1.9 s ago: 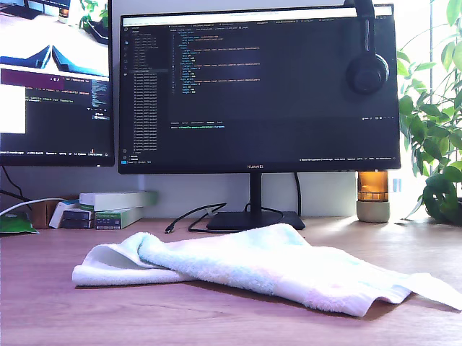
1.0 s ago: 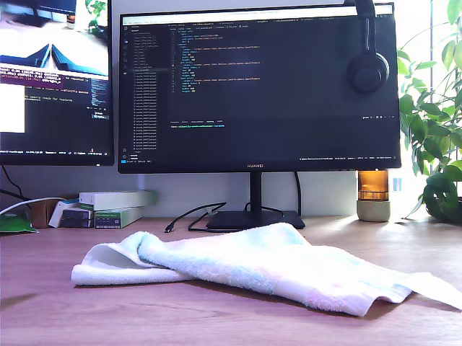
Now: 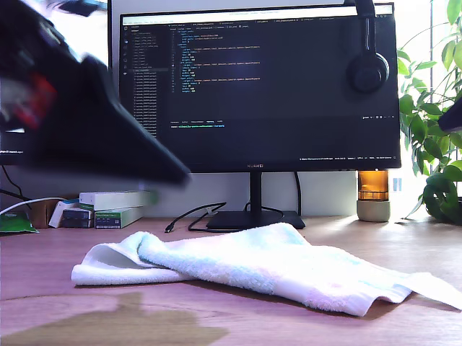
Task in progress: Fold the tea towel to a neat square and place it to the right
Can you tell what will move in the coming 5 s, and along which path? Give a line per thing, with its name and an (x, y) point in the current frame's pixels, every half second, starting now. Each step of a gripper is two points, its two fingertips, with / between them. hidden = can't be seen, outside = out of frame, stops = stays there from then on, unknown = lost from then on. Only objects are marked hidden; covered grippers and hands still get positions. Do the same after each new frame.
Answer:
pastel striped tea towel: (261, 267) (261, 267) (261, 267) (261, 267) (259, 267) (248, 259) (237, 227) (230, 212) (225, 205) (213, 187) (212, 195)
left gripper: (186, 183)/(189, 174) (235, 207)/(240, 201) (252, 221)/(255, 216) (252, 222)/(255, 216) (250, 223)/(253, 217) (253, 217)/(256, 211) (270, 188)/(273, 182) (265, 155)/(247, 158) (261, 133)/(230, 143) (253, 160)/(215, 161) (247, 141)/(214, 141)
right gripper: (439, 124)/(443, 130) (415, 193)/(422, 201) (380, 229)/(404, 256) (356, 272)/(381, 303) (357, 284)/(373, 307) (329, 255)/(334, 261) (276, 163)/(281, 168) (260, 117)/(265, 123) (265, 104)/(269, 109) (232, 53)/(238, 58) (230, 78)/(234, 83)

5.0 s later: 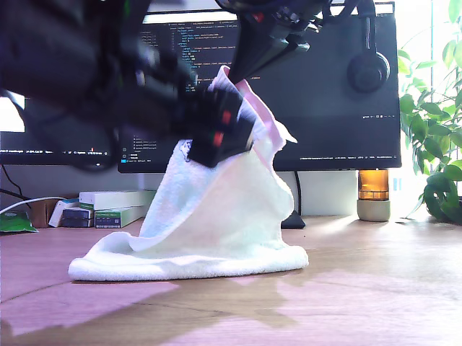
left gripper: (247, 141)/(214, 141) (246, 146)/(213, 142) (245, 150)/(213, 144) (249, 169)/(217, 157) (252, 145)/(219, 138) (265, 129)/(231, 126) (270, 118)/(235, 119) (263, 112)/(230, 117) (267, 110)/(233, 116) (272, 108)/(238, 116) (265, 109)/(234, 117)
right gripper: (230, 78)/(234, 83) (231, 69)/(236, 74) (233, 61)/(238, 66) (244, 60)/(248, 64) (242, 59)/(247, 64) stops

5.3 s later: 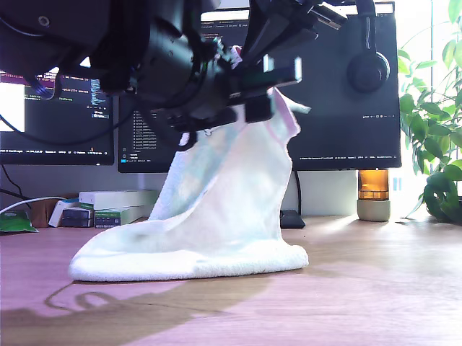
pastel striped tea towel: (215, 187) (214, 188) (214, 189) (214, 192) (214, 196) (217, 198) (221, 201) (220, 215) (195, 225) (189, 234) (191, 249)
left gripper: (261, 109)/(232, 118) (259, 112)/(238, 118) (256, 116)/(243, 118) (251, 131)/(244, 131) (249, 146)/(244, 145) (238, 153)/(234, 152) (212, 144)/(208, 144) (170, 186)/(166, 187) (103, 192)/(98, 194) (89, 190)/(84, 192) (97, 221)/(91, 223)
right gripper: (240, 58)/(245, 62) (241, 57)/(246, 62) (241, 57)/(246, 61) (242, 61)/(246, 65) (244, 66)/(248, 70) (254, 81)/(258, 85) (270, 103)/(275, 107) (262, 137)/(268, 140) (221, 178)/(227, 181) (198, 193)/(204, 197) (200, 217)/(206, 221)

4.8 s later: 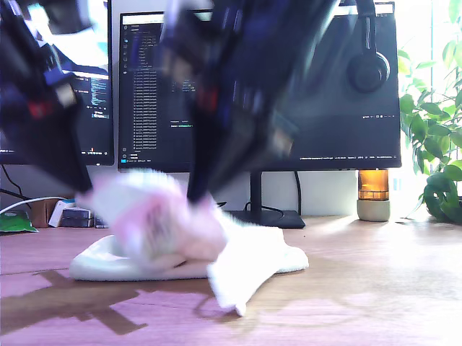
pastel striped tea towel: (189, 240) (195, 263) (196, 258) (195, 258) (195, 258) (195, 258) (196, 262) (193, 258) (183, 239) (166, 210) (160, 185)
left gripper: (90, 190)/(84, 192) (108, 267)/(102, 269) (130, 258)/(131, 252) (148, 232)/(152, 226) (144, 225)/(151, 218) (136, 240)/(142, 234) (126, 264)/(132, 259) (113, 242)/(118, 238) (100, 167)/(106, 162) (71, 129)/(77, 125) (88, 37)/(94, 34)
right gripper: (188, 198)/(195, 202) (217, 246)/(224, 249) (209, 240)/(215, 244) (209, 240)/(215, 244) (209, 240)/(215, 244) (210, 241)/(216, 244) (210, 241)/(216, 245) (206, 240)/(212, 244) (179, 227)/(185, 231) (160, 165)/(166, 169) (147, 161)/(157, 166)

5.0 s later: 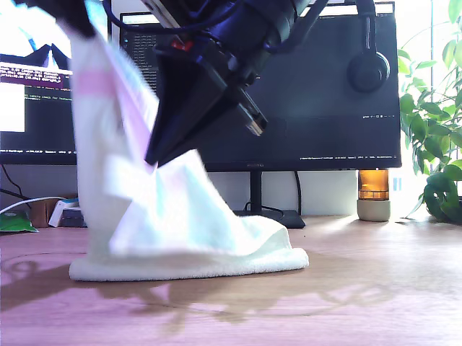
pastel striped tea towel: (160, 185) (163, 177) (165, 183) (164, 181) (163, 173) (164, 171) (165, 170) (167, 169) (171, 170) (175, 171) (185, 159)
left gripper: (88, 37)/(94, 34) (101, 15)/(113, 11) (131, 37)/(136, 35) (126, 33)/(132, 30) (118, 12)/(124, 9) (123, 9)/(129, 6) (127, 8)/(133, 5) (132, 6)/(138, 3) (136, 3)/(142, 1) (136, 3)/(142, 0) (108, 24)/(114, 20)
right gripper: (147, 161)/(157, 166) (128, 140)/(153, 156) (185, 55)/(219, 58) (162, 38)/(196, 42) outside (227, 53)/(246, 72) (154, 81)/(190, 108) (122, 61)/(167, 80) (146, 149)/(192, 137) (176, 167)/(212, 149) (248, 130)/(254, 128)

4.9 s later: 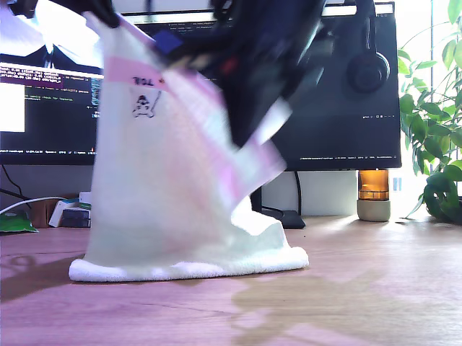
pastel striped tea towel: (180, 164) (202, 138) (205, 138) (195, 173) (218, 110) (202, 118) (211, 105) (206, 110) (218, 112) (212, 116) (195, 127)
left gripper: (113, 27)/(118, 24) (92, 10)/(98, 7) (100, 17)/(108, 14) (157, 55)/(163, 51) (148, 0)/(153, 0) (144, 0)/(149, 0) outside outside outside outside outside
right gripper: (238, 146)/(243, 143) (289, 65)/(298, 65) (292, 53)/(301, 54) (250, 86)/(255, 86) outside (245, 6)/(250, 6) outside outside outside outside (269, 1)/(275, 1)

